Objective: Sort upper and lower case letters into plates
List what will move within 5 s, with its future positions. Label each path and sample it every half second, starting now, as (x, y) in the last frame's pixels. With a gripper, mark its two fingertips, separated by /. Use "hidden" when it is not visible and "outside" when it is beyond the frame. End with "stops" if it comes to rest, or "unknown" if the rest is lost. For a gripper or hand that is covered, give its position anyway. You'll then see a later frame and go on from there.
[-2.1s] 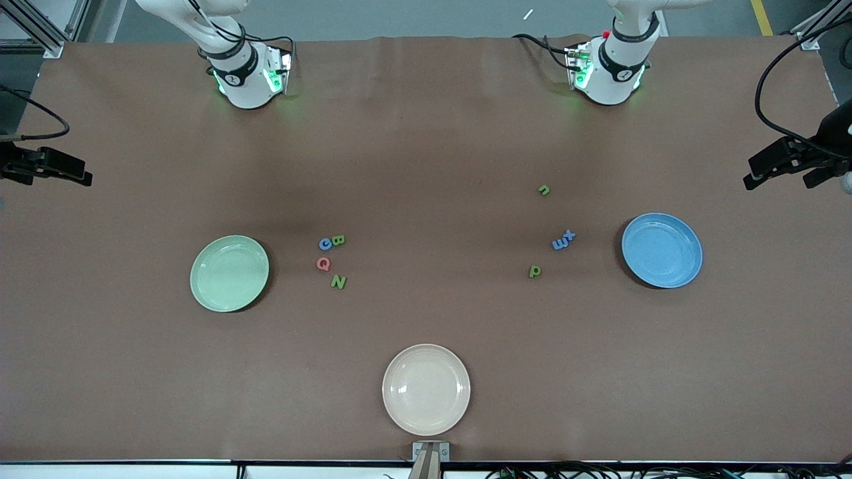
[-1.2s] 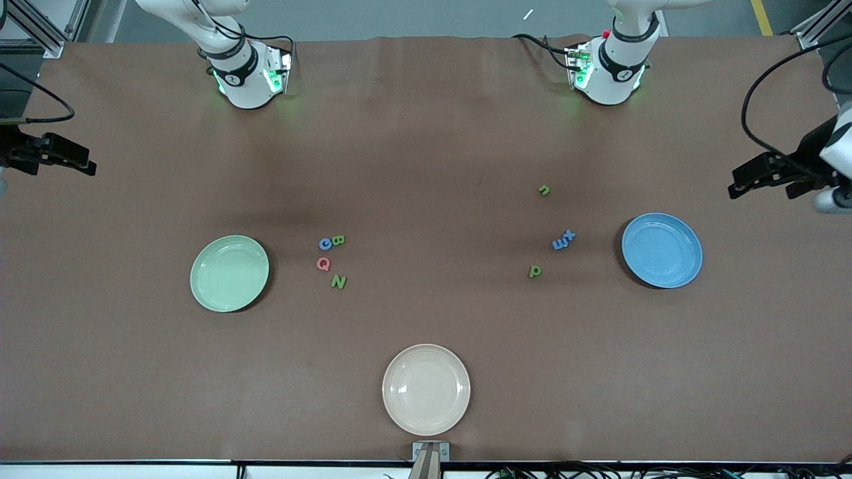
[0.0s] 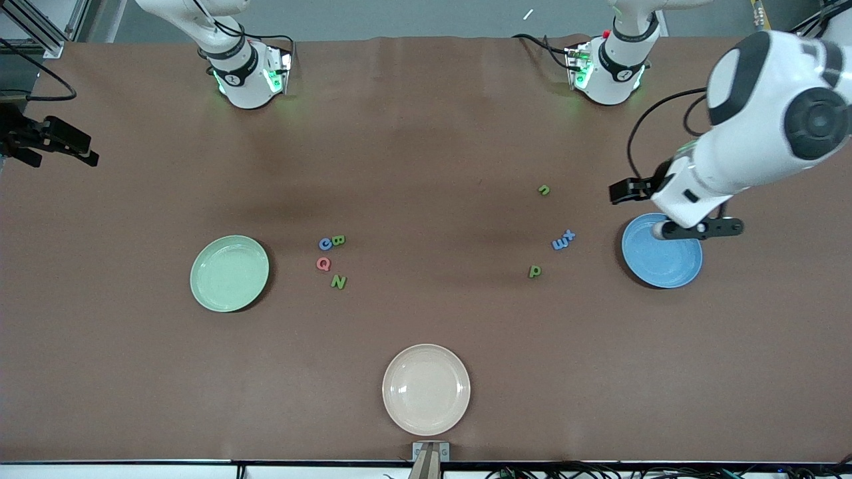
robot's left gripper: (615, 200)/(660, 198) (562, 196)/(602, 191) (547, 192)/(582, 187) (540, 189)/(572, 185) (527, 191)/(557, 187) (524, 190)/(550, 187) (524, 189)/(552, 188) (527, 189)/(555, 190) (525, 190)/(552, 191) (532, 193)/(555, 194) (533, 194)/(554, 194)
robot's right gripper: (43, 163)/(95, 162) (43, 163)/(96, 161) (46, 159)/(98, 157) (45, 159)/(97, 157) (31, 160)/(85, 158) (39, 180)/(92, 178) (52, 219)/(101, 219) (110, 233)/(148, 250) (213, 256)/(242, 278) (269, 263)/(301, 280) (311, 274)/(342, 286)

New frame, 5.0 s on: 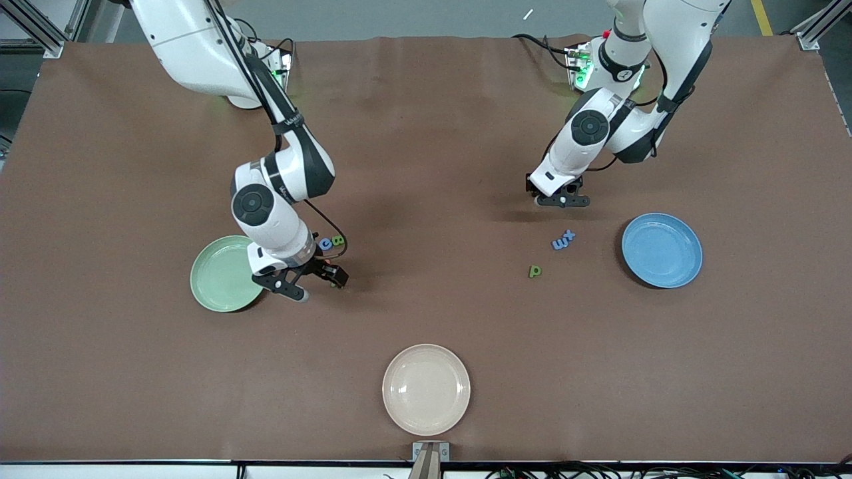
green letter N: (338, 282) (338, 282) (338, 282) (338, 282) (338, 282) (335, 282) (319, 283) (234, 279) (228, 270) (250, 269) (255, 270)
robot's left gripper: (533, 194)/(554, 194) (532, 194)/(553, 194) (534, 194)/(551, 194) (535, 195)/(549, 195) (537, 195)/(547, 195) (538, 195)/(546, 195) (540, 195)/(545, 195) (542, 195)/(546, 195) (548, 192)/(551, 192) (568, 196)/(571, 196) (638, 213)/(641, 213)
robot's right gripper: (309, 272)/(340, 284) (319, 278)/(349, 287) (330, 275)/(355, 281) (326, 278)/(350, 283) (326, 279)/(346, 284) (330, 281)/(341, 284) (317, 282)/(328, 286) (230, 281)/(242, 285) (224, 266)/(234, 270) (252, 267)/(263, 270) (249, 266)/(264, 271)

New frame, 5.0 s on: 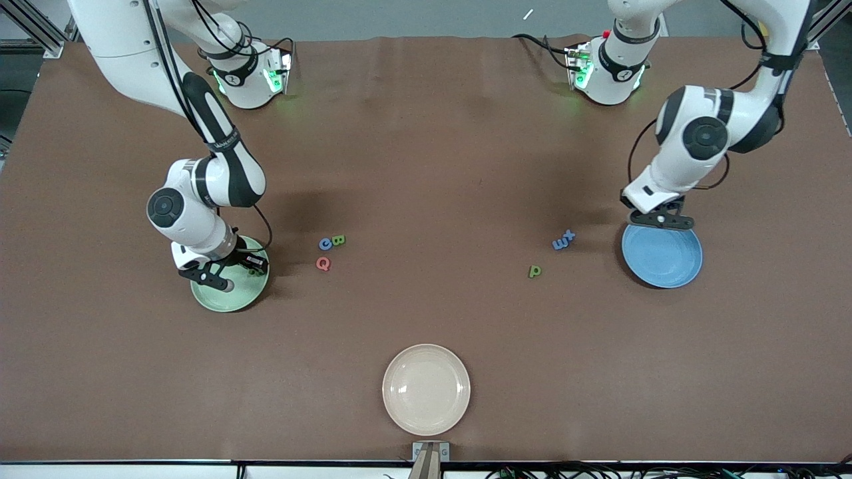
robot's left gripper: (634, 212)/(637, 212) (653, 227)/(656, 228) (659, 238)/(663, 238) (648, 235)/(671, 241) (644, 233)/(680, 240) (599, 226)/(635, 236) (553, 208)/(585, 226) (551, 202)/(579, 224) (556, 206)/(582, 230) (559, 217)/(583, 239) (555, 220)/(579, 241)
robot's right gripper: (250, 266)/(263, 271) (226, 267)/(256, 277) (234, 252)/(262, 270) (273, 258)/(298, 278) (289, 267)/(314, 286) (302, 269)/(326, 288) (309, 260)/(334, 279) (316, 259)/(335, 274) (318, 261)/(334, 272) (320, 262)/(331, 270) (302, 259)/(312, 268)

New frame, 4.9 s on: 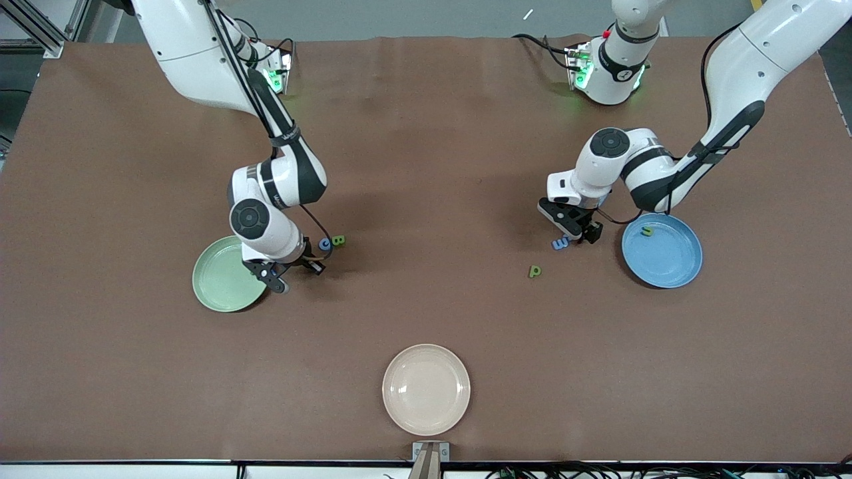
robot's left gripper: (555, 220)/(579, 241) (557, 224)/(582, 246) (560, 228)/(586, 249) (560, 227)/(584, 248) (560, 228)/(582, 247) (560, 228)/(581, 246) (561, 229)/(579, 245) (560, 229)/(577, 244) (561, 231)/(574, 242) stops
robot's right gripper: (307, 259)/(318, 267) (276, 258)/(287, 267) (230, 258)/(242, 266) (230, 263)/(242, 271) (234, 261)/(246, 269) (224, 255)/(250, 274) (246, 248)/(269, 273) (283, 247)/(301, 275) (305, 246)/(322, 273) (317, 241)/(334, 267) (318, 238)/(335, 264)

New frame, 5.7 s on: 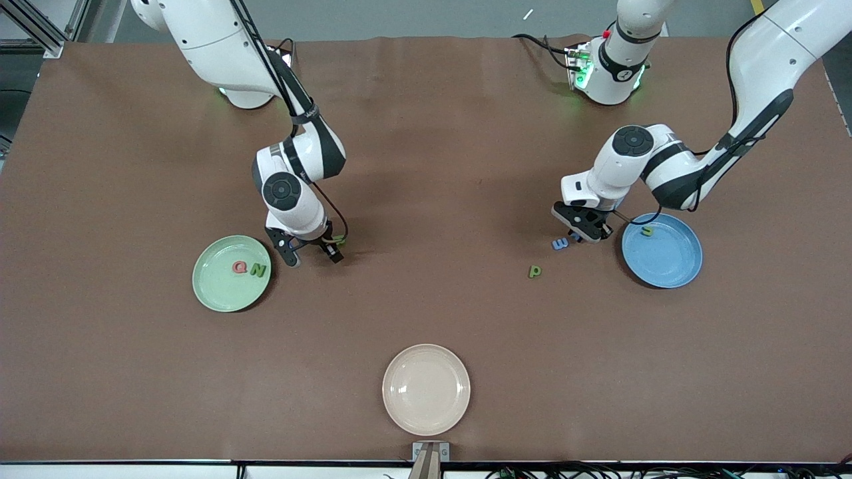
blue letter G: hidden hidden (325, 243) (325, 243) hidden hidden (245, 259) (227, 261) stops
blue letter x: (576, 237) hidden hidden hidden hidden hidden hidden (667, 245) hidden (667, 245) (667, 245)
robot's left gripper: (571, 233)/(579, 239) (592, 221)/(601, 227) (649, 222)/(658, 229) (675, 230)/(683, 236) (677, 236)/(686, 243) (664, 240)/(672, 247) (664, 240)/(675, 249) (661, 232)/(691, 254) (644, 222)/(678, 244) (583, 212)/(611, 241) (549, 199)/(569, 231)
robot's right gripper: (322, 234)/(338, 256) (323, 230)/(337, 249) (322, 230)/(336, 249) (318, 233)/(331, 251) (321, 238)/(328, 247) (316, 241)/(323, 250) (256, 253)/(263, 261) (223, 257)/(231, 265) stops

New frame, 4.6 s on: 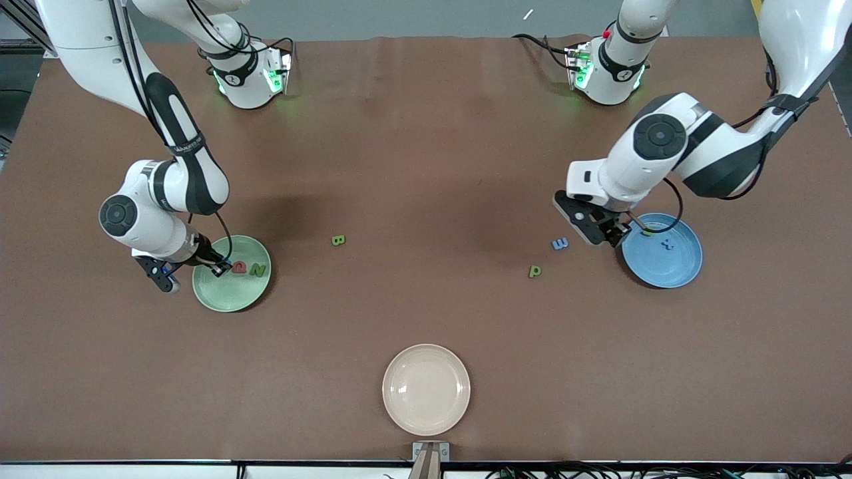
robot's left gripper: (573, 209)/(599, 239) (547, 199)/(567, 231) (553, 207)/(570, 238) (554, 216)/(570, 246) (556, 218)/(570, 245) (551, 222)/(562, 246) (551, 227)/(563, 250) (549, 231)/(560, 254) (552, 235)/(562, 255) (554, 238)/(563, 255) (555, 242)/(560, 252)
robot's right gripper: (221, 260)/(228, 268) (221, 257)/(228, 266) (216, 256)/(227, 267) (226, 248)/(247, 273) (282, 239)/(302, 266) (284, 239)/(304, 266) (285, 240)/(304, 267) (285, 242)/(304, 269) (298, 243)/(317, 270) (319, 231)/(336, 257) (331, 223)/(347, 246)

